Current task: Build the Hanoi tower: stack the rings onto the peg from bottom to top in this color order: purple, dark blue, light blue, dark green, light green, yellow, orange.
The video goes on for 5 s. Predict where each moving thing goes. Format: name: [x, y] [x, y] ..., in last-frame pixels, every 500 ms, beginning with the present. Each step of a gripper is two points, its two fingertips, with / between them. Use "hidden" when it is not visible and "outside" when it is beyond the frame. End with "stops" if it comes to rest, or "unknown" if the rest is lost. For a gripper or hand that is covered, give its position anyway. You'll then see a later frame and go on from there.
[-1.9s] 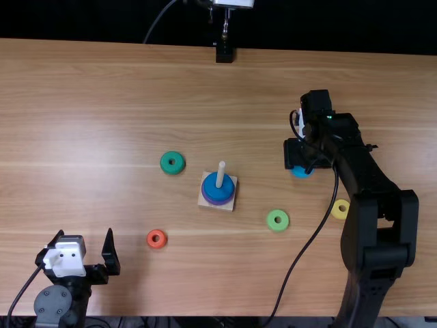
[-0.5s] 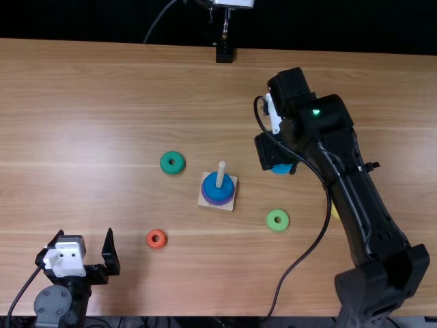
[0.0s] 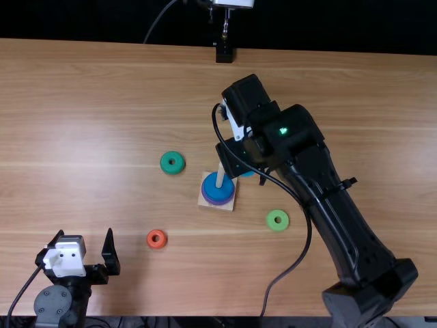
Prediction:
light blue ring: [245, 162] hidden [222, 159] [222, 159] [221, 161] [222, 164] [220, 177] [220, 182] stops
robot's right gripper: [224, 160]/[253, 147] [210, 162]/[239, 148] [206, 157]/[235, 143] [204, 156]/[233, 142] [205, 159]/[233, 145] [204, 162]/[232, 148] [202, 164]/[234, 148] [196, 160]/[233, 142] [223, 114]/[269, 101] [320, 121]/[372, 123] [343, 179]/[395, 181]

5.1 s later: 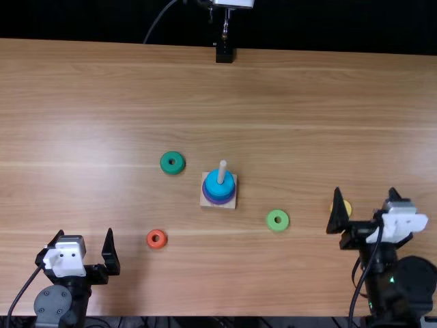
robot's left gripper: [66, 232]/[111, 230] [66, 232]/[111, 230] [66, 232]/[111, 230] [66, 232]/[111, 230] [66, 232]/[111, 231] [66, 232]/[111, 230] [63, 227]/[109, 226] [50, 196]/[101, 196] [61, 166]/[111, 164] [117, 143]/[159, 149] [138, 155]/[177, 165]
robot's right gripper: [338, 188]/[390, 187] [322, 218]/[371, 215] [322, 224]/[369, 224] [321, 228]/[367, 228] stops

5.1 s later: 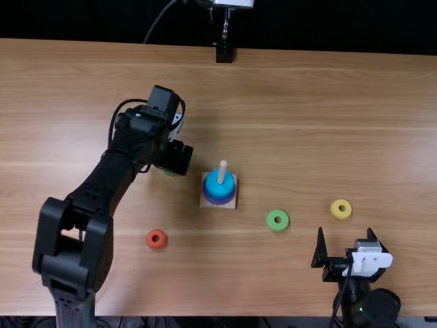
robot's left gripper: [144, 153]/[182, 164] [150, 155]/[186, 166] [152, 158]/[188, 169] [161, 148]/[187, 157] [157, 153]/[188, 163] [154, 155]/[188, 167] [151, 160]/[187, 172] [151, 163]/[187, 174] [152, 162]/[187, 174] [154, 157]/[189, 169] [160, 159]/[183, 166]

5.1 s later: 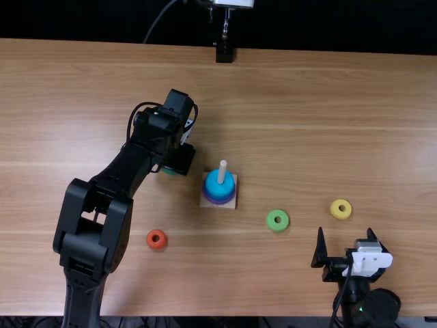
dark green ring: [172, 163] [169, 160] [160, 153] hidden hidden hidden hidden hidden hidden [221, 180] [221, 180]
robot's left gripper: [160, 159]/[183, 167] [158, 153]/[182, 160] [149, 147]/[176, 155] [175, 130]/[204, 138] [192, 147]/[221, 155] [200, 156]/[228, 164] [210, 155]/[237, 165] [211, 157]/[238, 167] [207, 166]/[240, 177] [206, 158]/[245, 171] [132, 100]/[180, 106]

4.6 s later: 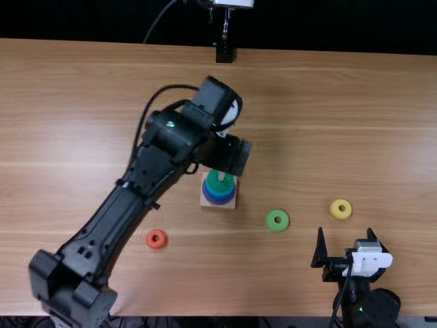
robot's left gripper: [202, 144]/[243, 156] [110, 106]/[159, 109] [53, 161]/[108, 162] [62, 201]/[112, 206] [71, 222]/[117, 225] [65, 226]/[112, 228] [66, 231]/[112, 233] stops
robot's right gripper: [321, 228]/[367, 228] [321, 228]/[367, 228] [321, 228]/[367, 228] [321, 228]/[367, 228] [321, 228]/[367, 228] [321, 229]/[367, 228] [321, 228]/[367, 228] [321, 229]/[367, 228] [321, 228]/[367, 228] [355, 199]/[412, 202] [304, 195]/[352, 188]

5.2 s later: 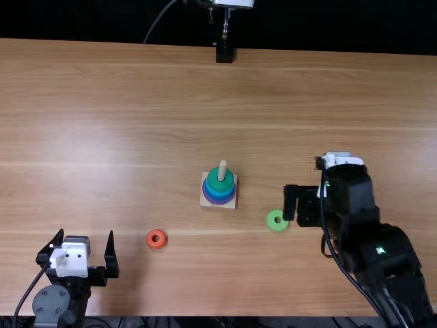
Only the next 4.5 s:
light green ring: [277, 220] [277, 220] hidden hidden hidden hidden hidden hidden [279, 204] hidden
robot's right gripper: [284, 188]/[330, 187] [269, 202]/[311, 206] [267, 217]/[307, 211] [263, 223]/[302, 215] [261, 227]/[299, 218] [260, 226]/[298, 217] [265, 216]/[286, 211] [260, 214]/[281, 209] [260, 201]/[283, 194] [241, 168]/[266, 159]

